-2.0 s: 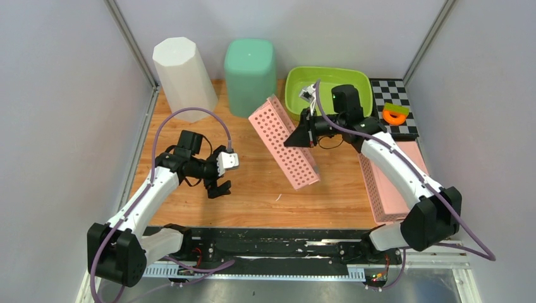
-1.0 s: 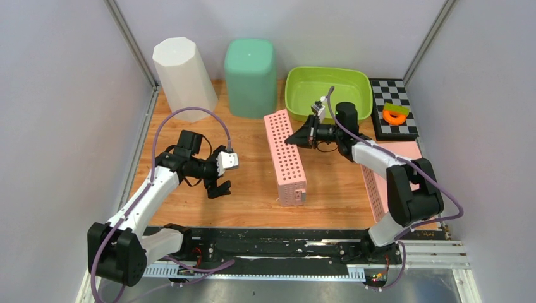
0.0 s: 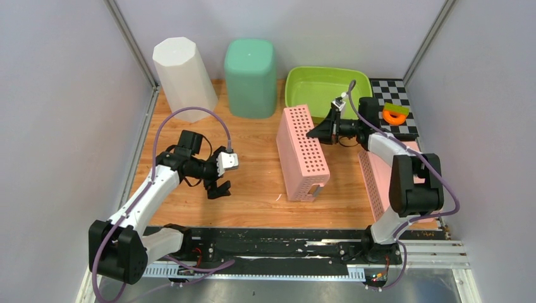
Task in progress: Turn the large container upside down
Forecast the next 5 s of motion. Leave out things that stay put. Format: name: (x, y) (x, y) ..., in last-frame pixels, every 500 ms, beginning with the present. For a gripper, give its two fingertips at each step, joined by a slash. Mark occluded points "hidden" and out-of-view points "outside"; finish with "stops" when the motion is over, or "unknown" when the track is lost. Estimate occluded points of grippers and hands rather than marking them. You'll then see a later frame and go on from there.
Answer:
pink perforated basket: (302, 154) (307, 153) (309, 153) (310, 153) (314, 153) (316, 153) (318, 153) (318, 153) (318, 153) (316, 154) (306, 160)
robot's right gripper: (307, 135)/(308, 138) (317, 133)/(318, 136) (321, 131)/(322, 135) (325, 127)/(326, 133) (325, 127)/(327, 135) (325, 129)/(327, 139) (325, 131)/(328, 141) (323, 133)/(327, 142) (321, 134)/(325, 142) (317, 135)/(320, 142) (310, 144)/(312, 152)

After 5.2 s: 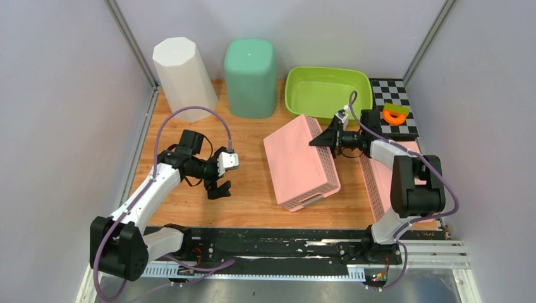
pink perforated basket: (301, 163) (293, 165) (284, 166) (277, 162) (271, 159) (268, 159) (267, 161) (265, 163) (262, 165) (261, 166) (260, 169)
robot's right gripper: (309, 144)/(312, 152) (299, 147)/(302, 154) (290, 147)/(294, 154) (283, 142)/(288, 149) (276, 136)/(282, 143) (275, 138)/(283, 146) (275, 141)/(283, 148) (275, 144)/(283, 151) (275, 147)/(283, 153) (275, 148)/(283, 155) (276, 153)/(286, 159)

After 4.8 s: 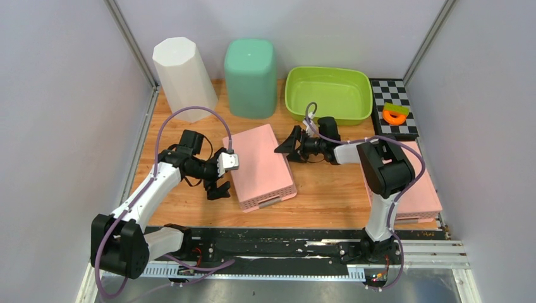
pink perforated basket: (260, 168) (260, 170) (260, 170) (259, 170) (252, 171) (225, 175) (217, 176) (210, 177) (203, 178) stops
robot's left gripper: (228, 172)/(231, 195) (228, 172)/(231, 194) (227, 169)/(231, 191) (224, 165)/(231, 185) (219, 160)/(229, 179) (208, 153)/(222, 170) (204, 146)/(220, 162) (210, 136)/(224, 153) (199, 141)/(216, 156) (211, 150)/(227, 166) (211, 149)/(228, 165)
robot's right gripper: (276, 151)/(284, 158) (277, 152)/(287, 158) (282, 150)/(295, 152) (294, 158)/(297, 157) (278, 165)/(281, 163) (255, 178)/(258, 176) (243, 177)/(247, 175) (232, 176)/(236, 174) (233, 173)/(239, 172) (285, 146)/(291, 144) (285, 149)/(291, 146)

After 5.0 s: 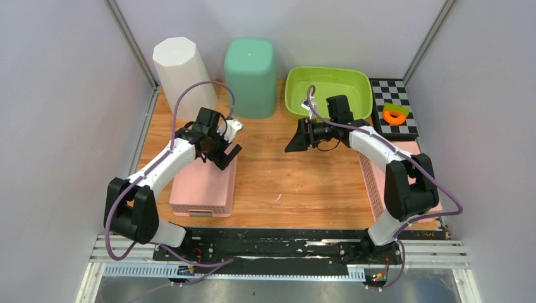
pink perforated basket: (204, 177) (203, 178) (202, 178) (202, 178) (202, 178) (197, 175) (194, 172) (192, 170) (189, 167) (185, 163) (181, 161)
robot's left gripper: (211, 149)/(228, 164) (211, 137)/(228, 152) (208, 134)/(226, 150) (214, 158)/(228, 176) (216, 160)/(230, 178) (210, 157)/(225, 175) (204, 151)/(221, 166) (199, 146)/(217, 158) (194, 142)/(213, 152) (190, 138)/(210, 146) (185, 135)/(205, 142)

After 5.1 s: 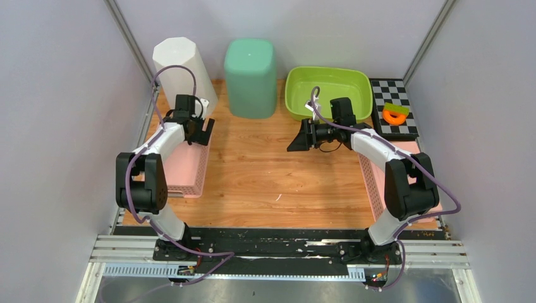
robot's left gripper: (184, 135)/(205, 141) (178, 134)/(199, 139) (175, 134)/(196, 140) (175, 134)/(197, 140) (174, 124)/(198, 131) (187, 147)/(207, 158) stops
robot's right gripper: (287, 148)/(294, 146) (287, 148)/(294, 146) (287, 148)/(294, 146) (287, 149)/(294, 146) (289, 150)/(296, 147) (309, 140)/(322, 135) (332, 155)/(348, 150) (341, 157)/(358, 153) (344, 156)/(362, 152) (344, 156)/(362, 152) (327, 120)/(343, 112)

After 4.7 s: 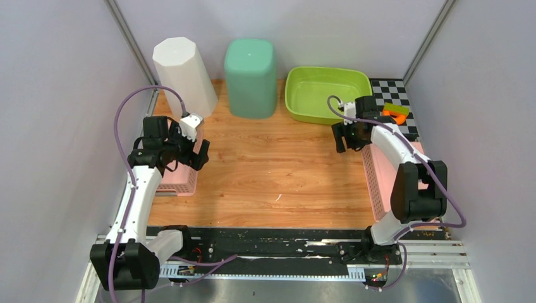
lime green tub: (328, 95) (328, 95) (328, 95) (328, 95) (329, 96) (327, 96) (325, 92) (330, 92) (314, 116) (299, 143) (298, 162)
robot's left gripper: (188, 146)/(208, 158) (189, 147)/(209, 159) (189, 147)/(209, 159) (189, 147)/(209, 159) (189, 147)/(209, 160) (190, 148)/(209, 160) (190, 148)/(209, 161) (190, 148)/(209, 161) (191, 148)/(210, 162) (195, 145)/(212, 164) (206, 143)/(218, 168)
robot's right gripper: (337, 150)/(354, 145) (323, 111)/(338, 100) (318, 120)/(326, 106) (319, 122)/(323, 110) (319, 124)/(320, 119) (319, 123)/(319, 122) (316, 119)/(316, 118) (324, 123)/(324, 122) (313, 143)/(313, 141) (306, 172)/(306, 170) (300, 187)/(300, 185)

